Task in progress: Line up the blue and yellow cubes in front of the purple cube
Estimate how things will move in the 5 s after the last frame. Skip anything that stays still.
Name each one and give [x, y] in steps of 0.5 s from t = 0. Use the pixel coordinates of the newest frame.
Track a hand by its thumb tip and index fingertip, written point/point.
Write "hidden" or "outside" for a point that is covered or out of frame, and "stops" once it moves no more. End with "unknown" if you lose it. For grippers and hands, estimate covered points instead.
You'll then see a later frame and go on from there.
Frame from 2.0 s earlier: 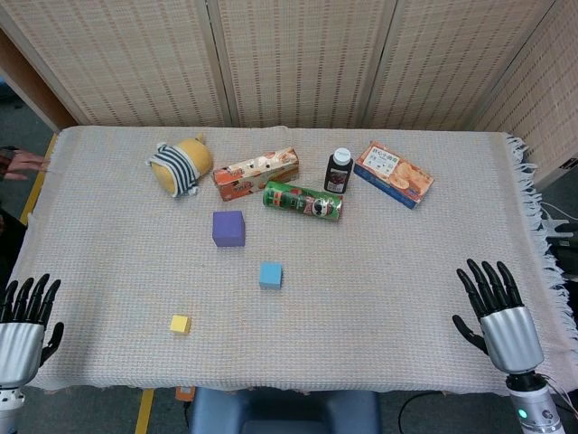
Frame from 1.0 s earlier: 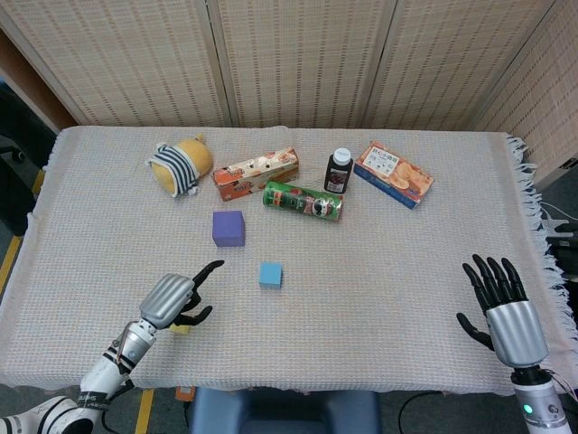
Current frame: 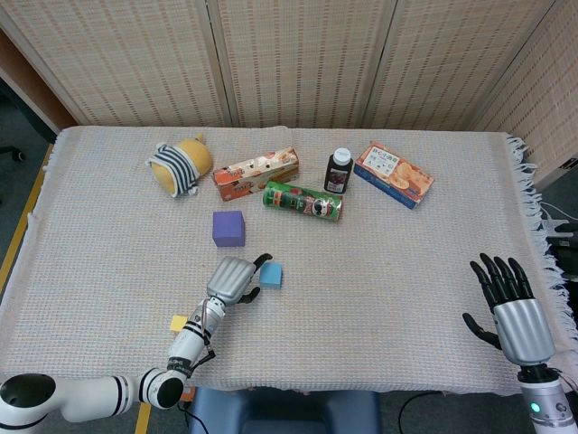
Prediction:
blue cube: [271, 276] [272, 275] [266, 273] [233, 263] [232, 260] [232, 260] [232, 260] [232, 260] [232, 260] [233, 257] [234, 253]
left robot hand: [259, 288]/[272, 257] [263, 285]/[273, 261] [258, 283]/[266, 259] [226, 274]/[233, 250] [225, 270]/[231, 245] [226, 270]/[232, 244] [230, 279]/[241, 249] [227, 308]/[241, 278] [221, 309]/[235, 274] [221, 308]/[235, 270] [223, 305]/[236, 267]
right robot hand: [464, 314]/[471, 262] [464, 315]/[471, 263] [463, 317]/[469, 264] [458, 320]/[461, 267] [456, 322]/[458, 269] stops

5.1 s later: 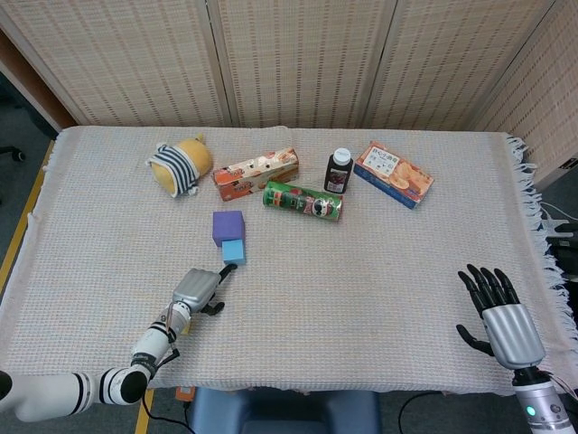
yellow cube: [181, 325] [181, 325] [181, 325] hidden [181, 325] [182, 325] [190, 317] [221, 300] [230, 287] [233, 281] [238, 281]
left robot hand: [223, 304]/[237, 266] [222, 304]/[235, 267] [219, 315]/[233, 280] [203, 330]/[217, 296] [185, 336]/[196, 310] [181, 334]/[189, 316] [189, 327]/[196, 309] [222, 309]/[228, 292] [230, 295]/[235, 278] [233, 289]/[238, 273] [238, 289]/[244, 273]
right robot hand: [457, 325]/[459, 272] [456, 325]/[458, 272] [453, 331]/[454, 278] [449, 338]/[448, 284] [447, 341]/[446, 288] [446, 341]/[444, 288] [445, 341]/[443, 288] [448, 338]/[446, 285] [451, 335]/[451, 281] stops

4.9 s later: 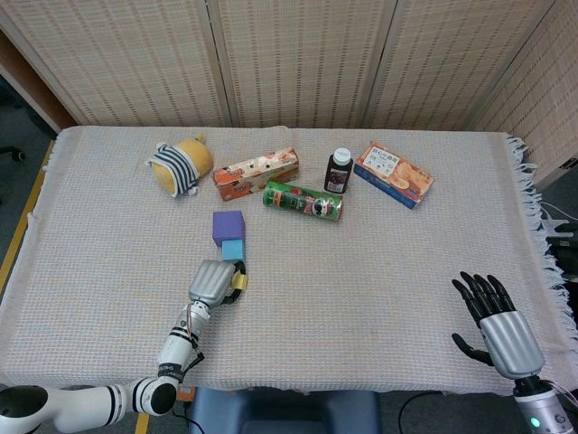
yellow cube: [238, 281] [238, 280] [238, 279] [238, 278] [238, 278] [238, 278] [237, 275] [237, 270] stops
left robot hand: [238, 289]/[244, 273] [237, 290]/[243, 274] [236, 297]/[245, 279] [227, 310]/[238, 290] [223, 319]/[236, 293] [226, 318]/[240, 289] [228, 315]/[242, 285] [227, 310]/[239, 280] [228, 307]/[239, 279] [228, 309]/[241, 279] [236, 316]/[248, 289]

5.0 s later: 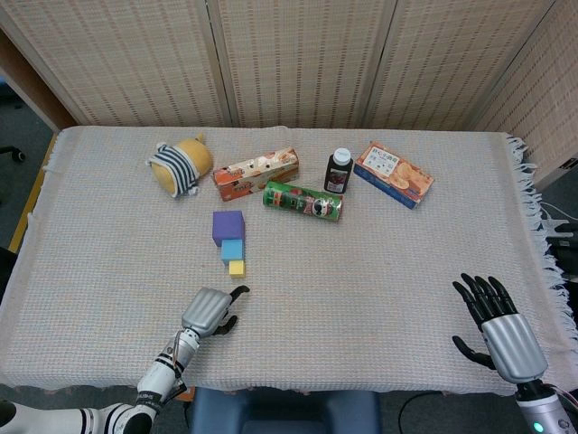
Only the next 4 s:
left robot hand: [236, 316]/[248, 289] [246, 303]/[261, 277] [240, 298]/[257, 270] [236, 295]/[252, 267] [232, 294]/[246, 267] [229, 293]/[244, 268] [235, 298]/[251, 273] [222, 303]/[237, 278] [223, 302]/[237, 276]

